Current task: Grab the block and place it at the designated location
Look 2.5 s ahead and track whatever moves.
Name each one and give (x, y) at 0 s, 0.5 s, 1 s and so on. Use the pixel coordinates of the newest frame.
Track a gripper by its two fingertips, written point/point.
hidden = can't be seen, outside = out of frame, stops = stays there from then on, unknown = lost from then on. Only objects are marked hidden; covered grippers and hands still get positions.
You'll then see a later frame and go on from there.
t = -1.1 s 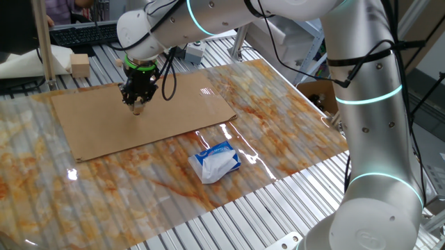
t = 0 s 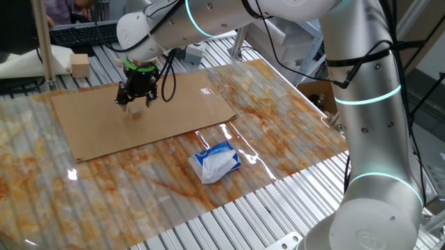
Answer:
gripper: (125, 110)/(147, 106) (127, 111)/(145, 107) (133, 111)/(140, 109) (133, 110)/(140, 109) (127, 109)/(146, 105) (127, 97)/(156, 94)

